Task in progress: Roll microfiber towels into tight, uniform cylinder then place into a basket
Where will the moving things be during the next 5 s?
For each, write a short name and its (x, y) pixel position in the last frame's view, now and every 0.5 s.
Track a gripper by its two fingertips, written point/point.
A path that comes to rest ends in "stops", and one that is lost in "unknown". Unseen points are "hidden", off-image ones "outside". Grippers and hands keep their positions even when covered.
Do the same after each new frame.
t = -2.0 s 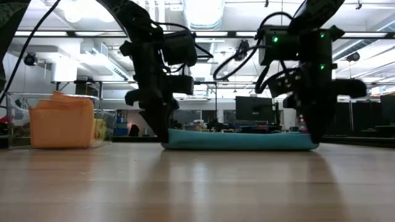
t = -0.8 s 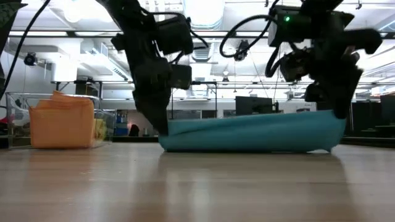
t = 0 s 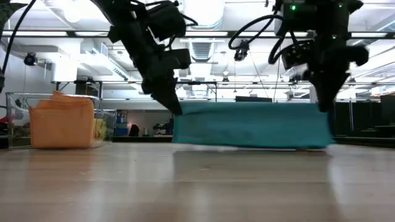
teal microfiber towel: (251, 125) (246, 128) (251, 135) (254, 140) (249, 139) (242, 137) (247, 119) (245, 117) (246, 123) (256, 111) (270, 86)
robot's left gripper: (178, 116)/(178, 116) (182, 113)/(182, 113) (170, 135)/(170, 135) (160, 141)/(160, 140) (163, 139)/(163, 139) (160, 141)/(160, 141) (193, 92)/(193, 92) (189, 101)/(189, 101) (188, 123)/(188, 123) (190, 119)/(190, 119) (175, 69)/(175, 69)
robot's right gripper: (327, 111)/(327, 111) (311, 105)/(311, 105) (334, 125)/(334, 125) (357, 142)/(357, 142) (342, 138)/(342, 138) (319, 131)/(319, 131) (312, 113)/(312, 113) (299, 98)/(299, 98) (307, 113)/(307, 113) (312, 116)/(312, 116) (374, 69)/(374, 69)

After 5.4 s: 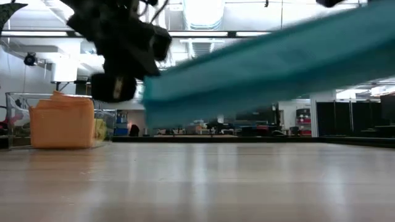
teal microfiber towel: (281, 66) (287, 98) (293, 130) (296, 150) (297, 150) (297, 150) (296, 149) (294, 149) (293, 149) (286, 147) (286, 147)
robot's left gripper: (149, 80)/(149, 80) (175, 123)/(175, 123) (178, 159)/(179, 157) (181, 148)/(186, 141) (188, 106)/(186, 98) (224, 93)/(224, 93) (233, 130)/(233, 130) (232, 127)/(232, 127) (228, 134)/(228, 134) (233, 106)/(233, 106) (243, 85)/(243, 85)
robot's right gripper: outside outside outside (383, 131)/(378, 136) (333, 101)/(328, 106) (373, 92)/(359, 100) (368, 133)/(368, 133) (381, 162)/(381, 162) (348, 158)/(348, 158) (308, 92)/(308, 92) (287, 60)/(287, 60)

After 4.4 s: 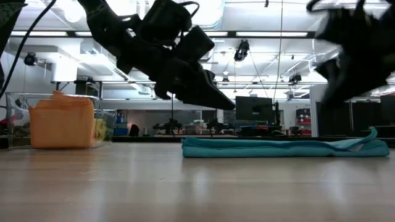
robot's left gripper: (232, 112)/(232, 112) (239, 96)/(239, 96) (228, 73)/(228, 73) (229, 72)/(229, 72) (229, 67)/(229, 67) (228, 60)/(228, 60) (228, 61)/(228, 61) (230, 55)/(230, 55) (233, 71)/(233, 71) (234, 96)/(234, 96) (233, 98)/(233, 98)
robot's right gripper: (320, 114)/(320, 114) (289, 60)/(289, 60) (283, 58)/(283, 58) (282, 60)/(282, 60) (282, 60)/(282, 60) (282, 60)/(282, 60) (280, 57)/(280, 57) (280, 57)/(280, 57) (286, 70)/(286, 70) (368, 126)/(381, 129) (352, 139)/(373, 148)

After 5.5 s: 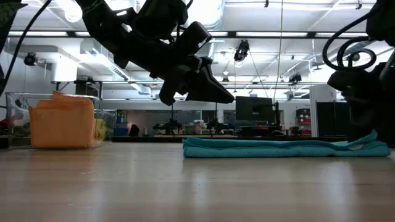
teal microfiber towel: (287, 147) (289, 146) (286, 144) (276, 143) (265, 142) (258, 142) (252, 143) (247, 143) (243, 144) stops
robot's left gripper: (232, 99)/(232, 99) (261, 100)/(261, 100) (301, 136)/(301, 136) (298, 140)/(298, 140) (299, 151)/(299, 151) (295, 147)/(295, 147) (274, 117)/(274, 117) (243, 149)/(243, 149) (245, 146)/(245, 146) (246, 109)/(246, 109) (264, 105)/(264, 105)
robot's right gripper: (352, 147)/(367, 154) (359, 141)/(359, 142) (352, 134)/(352, 134) (327, 121)/(327, 121) (299, 119)/(300, 119) (289, 129)/(290, 129) (287, 125)/(287, 125) (280, 119)/(280, 119) (270, 136)/(270, 136) (265, 145)/(269, 148) (259, 139)/(268, 145)

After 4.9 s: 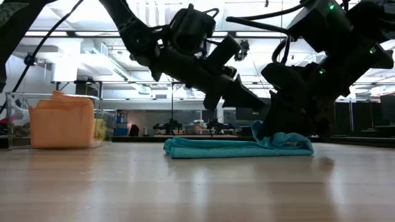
robot's left gripper: (263, 104)/(263, 104) (265, 103)/(265, 103) (269, 119)/(269, 119) (262, 135)/(262, 135) (258, 146)/(258, 146) (259, 144)/(259, 144) (258, 144)/(258, 144) (256, 116)/(256, 116) (265, 129)/(265, 129) (249, 142)/(249, 142) (247, 124)/(247, 124)
robot's right gripper: (259, 138)/(267, 144) (259, 140)/(268, 146) (259, 140)/(268, 146) (259, 138)/(268, 145) (277, 112)/(284, 118) (276, 122)/(281, 125) (278, 147)/(278, 147) stops

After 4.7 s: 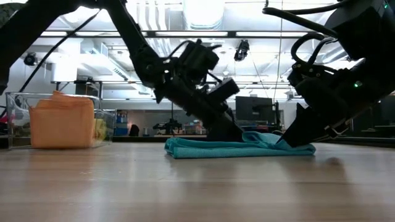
robot's left gripper: (248, 139)/(248, 139) (247, 123)/(247, 123) (252, 122)/(252, 122) (259, 135)/(259, 135) (252, 144)/(252, 144) (259, 119)/(259, 119) (265, 133)/(265, 133) (255, 147)/(255, 147) (254, 149)/(254, 149) (252, 151)/(252, 151) (251, 153)/(251, 153)
robot's right gripper: (279, 148)/(279, 148) (278, 148)/(278, 148) (278, 148)/(278, 148) (277, 146)/(277, 146) (273, 142)/(273, 142) (273, 142)/(273, 142) (273, 142)/(273, 142) (271, 139)/(271, 139) (293, 114)/(302, 120) (285, 138)/(302, 153) (272, 134)/(288, 149)

